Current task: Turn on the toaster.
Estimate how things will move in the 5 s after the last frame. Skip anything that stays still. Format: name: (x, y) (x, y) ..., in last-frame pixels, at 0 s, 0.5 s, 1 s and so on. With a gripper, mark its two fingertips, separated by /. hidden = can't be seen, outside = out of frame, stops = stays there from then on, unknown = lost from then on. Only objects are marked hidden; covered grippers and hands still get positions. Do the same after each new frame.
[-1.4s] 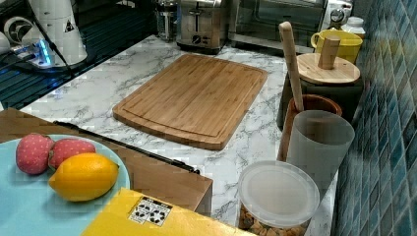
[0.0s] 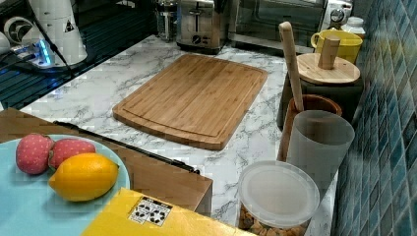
toaster lever: (195, 12) (195, 12) (195, 12) (195, 12) (195, 12) (195, 12) (195, 15) (195, 18) (195, 25) (195, 30) (195, 31)
black robot gripper: outside outside outside outside outside outside outside (190, 17)/(195, 18) (190, 24)/(196, 25) (191, 28)/(196, 29) (191, 29)/(197, 30)

